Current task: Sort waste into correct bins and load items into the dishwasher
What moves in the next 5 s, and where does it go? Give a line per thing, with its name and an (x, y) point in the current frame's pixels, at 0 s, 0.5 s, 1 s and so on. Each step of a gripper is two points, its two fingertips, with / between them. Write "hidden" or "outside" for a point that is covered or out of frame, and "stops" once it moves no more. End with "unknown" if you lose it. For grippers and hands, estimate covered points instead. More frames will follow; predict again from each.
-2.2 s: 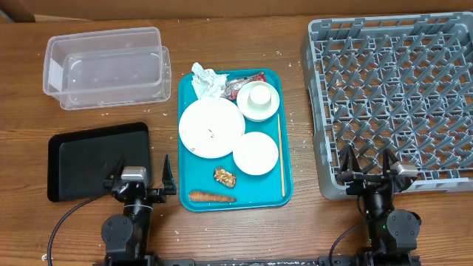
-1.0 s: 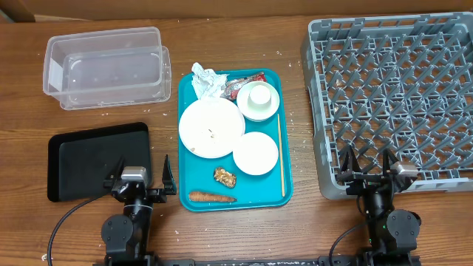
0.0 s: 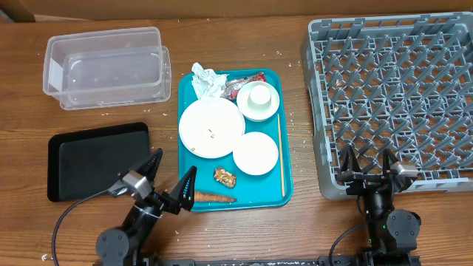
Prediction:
robot's left gripper: (162, 150)/(193, 166) (167, 143)/(198, 161) (191, 110)/(210, 115) (208, 115)/(245, 119) (210, 106)/(247, 107) (199, 123)/(234, 123) (176, 145)/(214, 146) (178, 159)/(216, 160) (180, 145)/(217, 147) (193, 139)/(224, 154) (198, 145)/(219, 160)

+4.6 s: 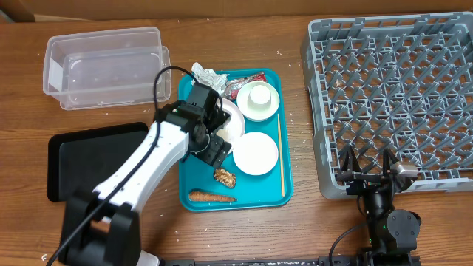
large white plate: (212, 128) (212, 128) (212, 128) (212, 128) (212, 128) (212, 128) (212, 128) (204, 129) stops
white rice: (208, 134) hidden hidden hidden hidden hidden hidden hidden hidden hidden (196, 137)
large crumpled white napkin: (205, 81) (205, 81) (205, 81) (205, 81) (205, 81) (205, 81) (205, 81) (193, 84) (189, 85) stops
small crumpled white napkin: (216, 84) (216, 84) (216, 84) (216, 84) (216, 84) (216, 84) (216, 84) (205, 87) (201, 88) stops
teal tray: (235, 140) (235, 140) (235, 140) (235, 140) (235, 140) (235, 140) (235, 140) (228, 142) stops
red foil wrapper: (243, 83) (243, 83) (243, 83) (243, 83) (243, 83) (243, 83) (243, 83) (233, 83) (229, 84) stops
pale bowl with white cup: (258, 100) (258, 100) (258, 100) (258, 100) (258, 100) (258, 100) (258, 100) (248, 99) stops
wooden chopstick: (281, 155) (281, 155) (281, 155) (281, 155) (281, 155) (281, 155) (281, 155) (273, 153) stops
robot's left gripper: (196, 143)/(222, 157) (199, 144)/(218, 159) (205, 148)/(220, 163) (206, 147)/(221, 161) (207, 149)/(220, 161) (207, 151)/(219, 162) (210, 153)/(217, 160) (214, 156)/(216, 158) (214, 156)/(215, 157) (215, 149)/(215, 149) (218, 147)/(218, 147)

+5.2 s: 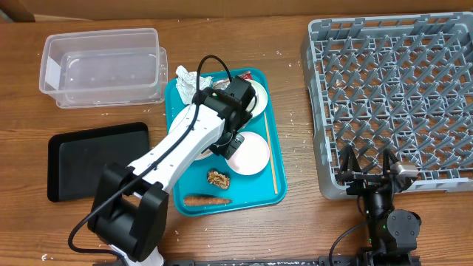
large white plate: (201, 131) (198, 131) (195, 132) (194, 131) (184, 127) (159, 123) (141, 125) (126, 130) stops
white rice: (196, 137) (192, 137) (189, 137) (187, 136) (179, 132) (155, 129) (137, 137) (123, 147) (117, 153) (118, 157) (115, 162)
robot's left gripper: (218, 147)/(218, 147) (220, 149)/(220, 149) (218, 150)/(218, 150) (216, 148)/(216, 148) (211, 144)/(211, 144) (189, 134)/(189, 134) (163, 129)/(164, 129) (146, 121)/(147, 121) (144, 117)/(145, 117) (139, 118)/(140, 118) (130, 119)/(130, 119)

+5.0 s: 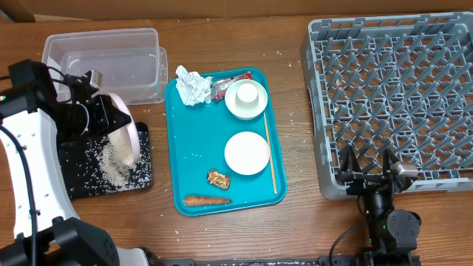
large white plate: (123, 129) (127, 126) (117, 129) (115, 127) (117, 129) (123, 130) (144, 129) (188, 127) (186, 134) stops
robot's left gripper: (130, 119)/(130, 119) (132, 117)/(133, 117) (121, 119)/(121, 119) (118, 119)/(118, 119) (117, 120)/(117, 120) (119, 119)/(119, 119) (129, 124)/(129, 124) (188, 126)/(189, 126) (206, 131)/(207, 131) (212, 131)/(213, 131) (216, 133)/(216, 133)

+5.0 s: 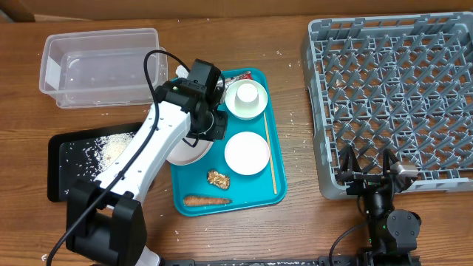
large white plate: (188, 134) (194, 133) (203, 134) stops
robot's left gripper: (216, 133)/(216, 133) (222, 133)/(222, 133) (221, 134)/(225, 134) (220, 133)/(223, 133) (208, 124)/(225, 127) (198, 108)/(224, 110) (196, 67)/(225, 71) (189, 82)/(215, 86) (188, 85)/(213, 90) (185, 89)/(207, 93) (193, 90)/(201, 91)

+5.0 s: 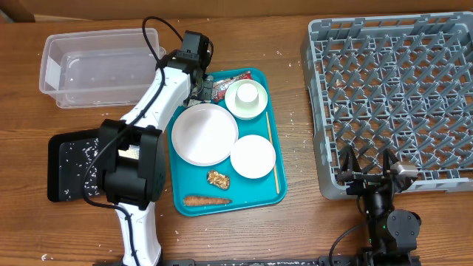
large crumpled white napkin: (189, 85) (188, 81) (150, 41) (103, 51) (94, 80) stops
small crumpled white napkin: (201, 88) (201, 88) (200, 88) (200, 88) (200, 88) (200, 88) (199, 89) (196, 90) (176, 87) (147, 82) (119, 75)
robot's left gripper: (193, 90)/(201, 91) (199, 85)/(199, 85) (158, 49)/(158, 49) (97, 60)/(131, 47) (153, 72)/(188, 63) (181, 95)/(210, 91) (184, 94)/(204, 91) (194, 90)/(195, 89) (181, 58)/(181, 58) (103, 50)/(128, 42) (166, 67)/(200, 73)

